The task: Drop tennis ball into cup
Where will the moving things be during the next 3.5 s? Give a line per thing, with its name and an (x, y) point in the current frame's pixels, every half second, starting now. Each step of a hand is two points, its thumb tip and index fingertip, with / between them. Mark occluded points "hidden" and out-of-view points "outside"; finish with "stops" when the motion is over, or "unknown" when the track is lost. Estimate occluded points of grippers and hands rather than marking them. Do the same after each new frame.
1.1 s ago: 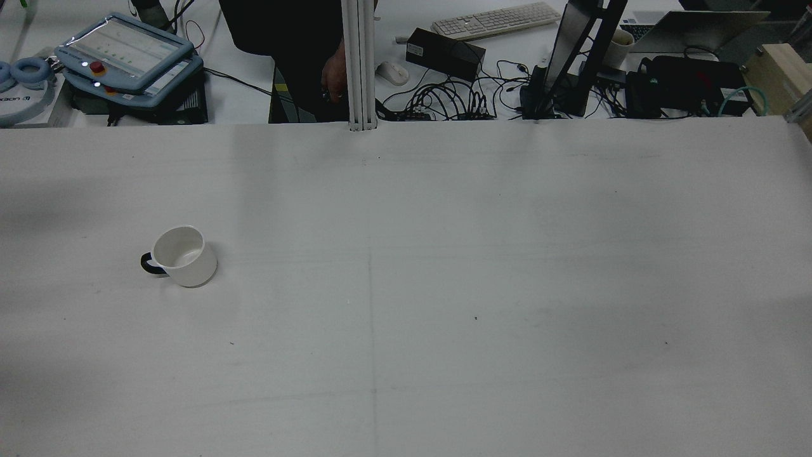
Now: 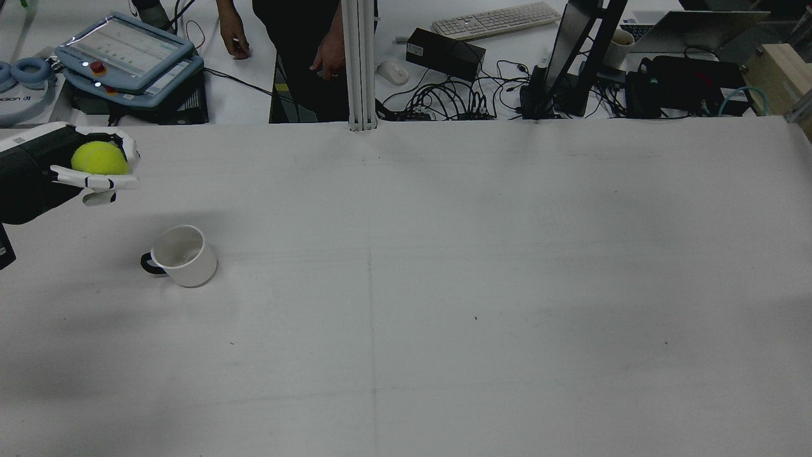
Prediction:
yellow tennis ball: (100, 163) (106, 164) (112, 166) (130, 183) (166, 222) (181, 245) (183, 256) (184, 255)
black and white robot hand: (136, 182)/(137, 157) (140, 183)/(146, 161) (144, 185)/(156, 165) (140, 176)/(163, 156) (124, 151)/(168, 129) (110, 141)/(149, 104) (90, 137)/(124, 91) outside
human hand on the left: (247, 49)/(245, 57) (247, 49)/(237, 60) (246, 49)/(228, 63) stops
human hand on the right: (311, 69)/(325, 79) (311, 69)/(326, 79) (312, 70)/(328, 80) (312, 70)/(329, 80) (313, 70)/(330, 80) (314, 72)/(330, 81) (318, 77)/(331, 85) (322, 84)/(334, 90)

